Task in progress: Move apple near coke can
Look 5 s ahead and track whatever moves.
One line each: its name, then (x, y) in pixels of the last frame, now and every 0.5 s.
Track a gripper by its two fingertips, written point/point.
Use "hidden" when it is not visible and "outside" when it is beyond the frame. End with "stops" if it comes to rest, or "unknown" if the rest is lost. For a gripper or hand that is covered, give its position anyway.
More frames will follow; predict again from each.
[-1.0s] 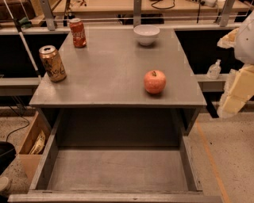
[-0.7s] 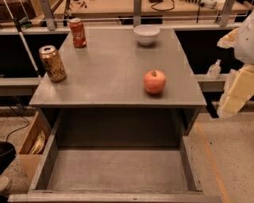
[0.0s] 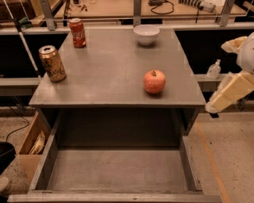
red apple: (155, 82) (155, 82) (155, 82) (155, 82) (155, 82) (155, 82) (155, 79) (155, 77) (154, 77) (154, 77) (151, 69)
robot gripper: (209, 109)/(223, 47) (189, 103)/(210, 54) (172, 94)/(195, 55) (167, 91)/(190, 54) (163, 91)/(186, 55) (155, 94)/(178, 61) (150, 90)/(167, 67) (147, 85)/(159, 70) (147, 85)/(158, 70) (147, 85)/(158, 70) (144, 77)/(155, 62)

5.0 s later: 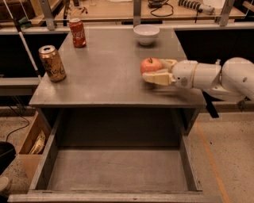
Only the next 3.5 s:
red apple: (151, 69) (140, 45) (121, 31) (112, 37) (106, 42) (105, 42) stops
robot gripper: (144, 77)/(155, 62) (133, 52)/(144, 40) (113, 37)/(124, 27) (105, 42)/(115, 33) (99, 46)/(109, 37) (98, 46)/(107, 38) stops

